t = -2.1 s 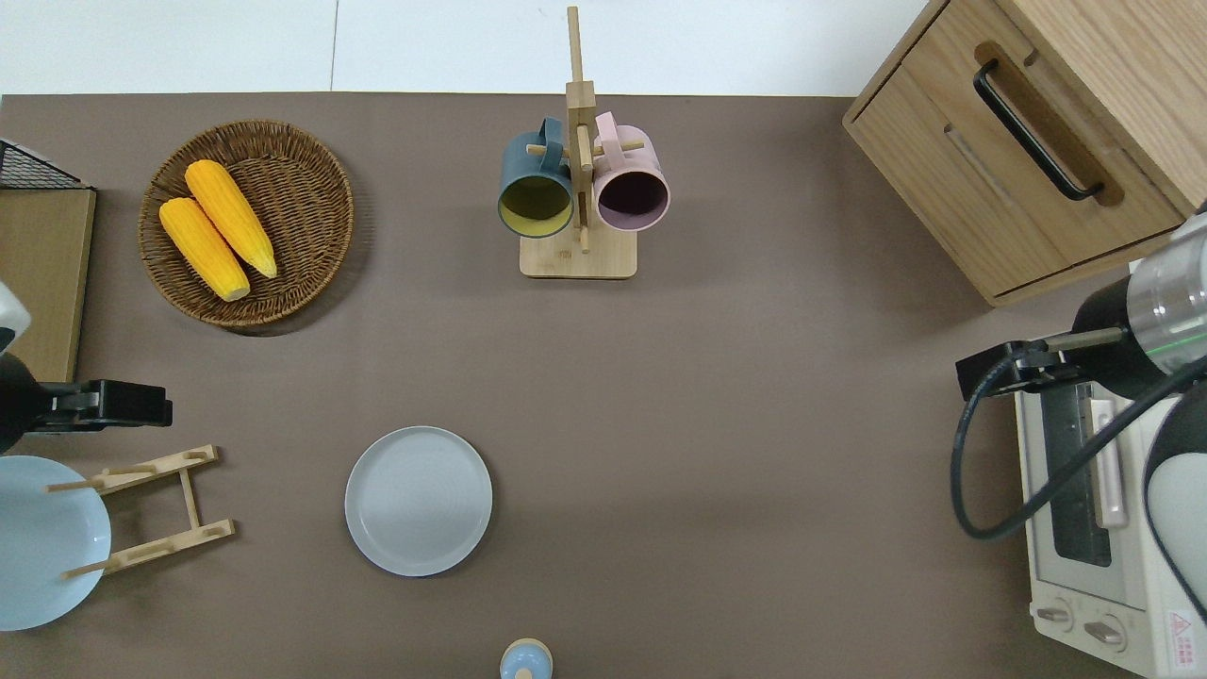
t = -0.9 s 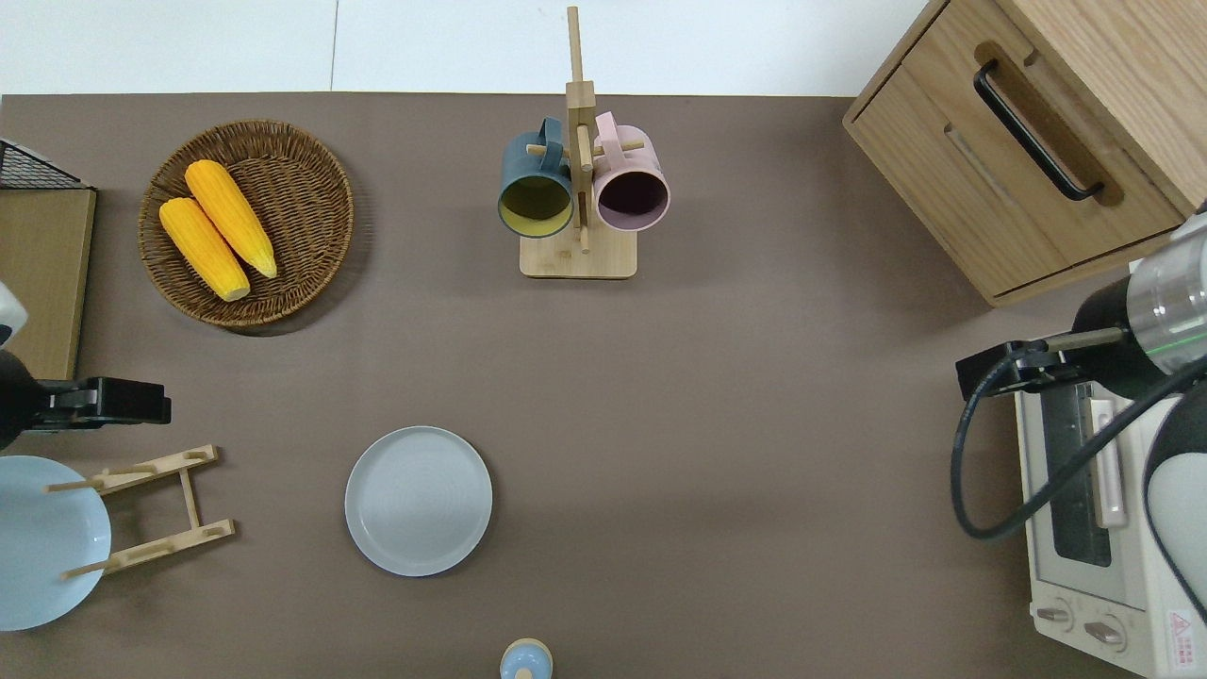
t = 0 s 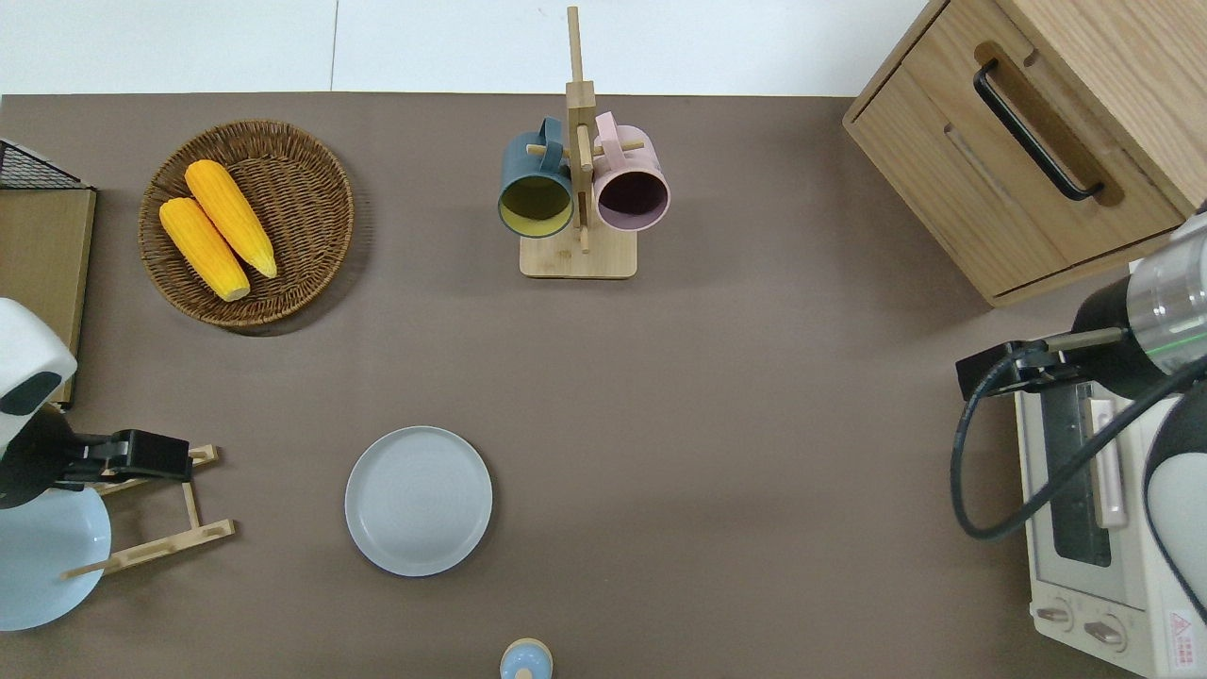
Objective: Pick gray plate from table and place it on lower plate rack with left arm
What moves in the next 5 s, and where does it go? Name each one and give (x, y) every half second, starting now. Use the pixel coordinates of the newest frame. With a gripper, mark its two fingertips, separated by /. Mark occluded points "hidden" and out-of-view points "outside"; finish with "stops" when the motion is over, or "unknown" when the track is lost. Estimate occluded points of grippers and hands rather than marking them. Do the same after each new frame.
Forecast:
gray plate: (419, 500) (419, 500) (419, 500) (419, 500) (419, 500) (419, 500) (418, 500) (416, 499) (413, 494) (402, 468) (376, 461)
robot's left gripper: (186, 472)/(86, 482) (230, 479)/(141, 488) (290, 482)/(211, 488) (335, 485)/(263, 490) (367, 490)/(299, 492) (379, 496)/(313, 497) (378, 499)/(324, 500) (356, 498)/(351, 498) (353, 493)/(351, 493) (333, 468)/(330, 468) (296, 458)/(293, 459)

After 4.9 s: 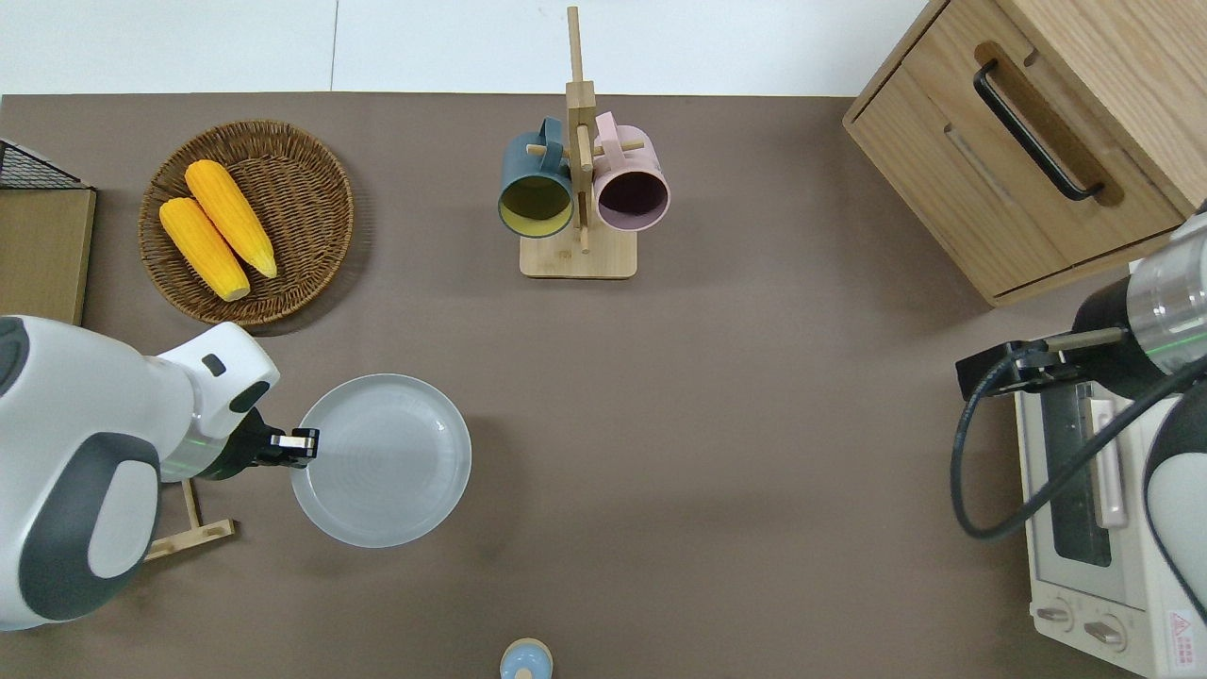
gray plate: (381, 460) (335, 466) (215, 490) (141, 503) (112, 519) (113, 530) (130, 521) (134, 507) stops
robot's left gripper: (302, 459)/(299, 459) (252, 461)/(249, 461) (127, 480)/(122, 480) (27, 494)/(22, 494) (21, 516)/(16, 516) (29, 522)/(24, 522) (55, 511)/(51, 511) (66, 506)/(54, 505) (99, 503)/(25, 501) (149, 474)/(72, 473) (200, 430)/(93, 441)

